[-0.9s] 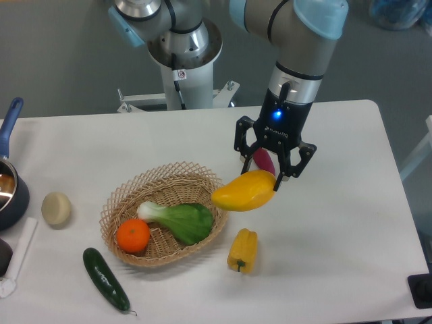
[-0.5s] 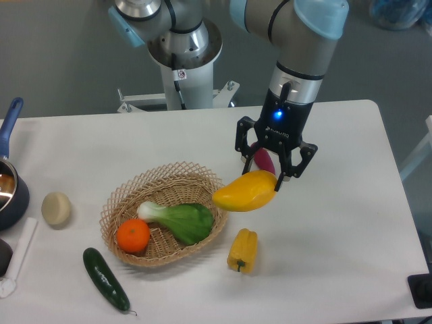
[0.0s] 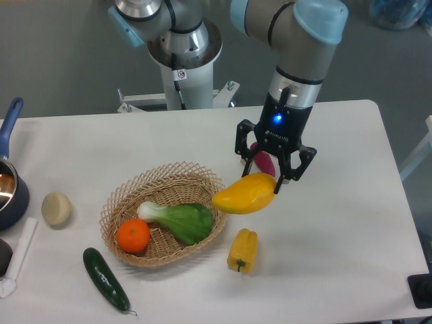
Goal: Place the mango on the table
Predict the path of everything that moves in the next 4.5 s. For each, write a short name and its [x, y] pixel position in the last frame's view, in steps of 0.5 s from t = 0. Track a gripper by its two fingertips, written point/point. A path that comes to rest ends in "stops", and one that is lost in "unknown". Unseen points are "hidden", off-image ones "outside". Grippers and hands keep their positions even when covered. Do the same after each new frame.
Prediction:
yellow mango: [245, 194] [251, 201] [276, 206] [296, 227] [300, 237] [298, 240] [298, 242] [297, 247] stops
gripper: [276, 188]/[251, 177] [281, 196]/[259, 184] [303, 200]/[283, 187] [322, 220]/[300, 210] [324, 228]/[303, 219] [323, 232]/[302, 222] [322, 232]/[301, 221] [338, 235]/[303, 219] [377, 191]/[336, 181] [403, 135]/[366, 120]

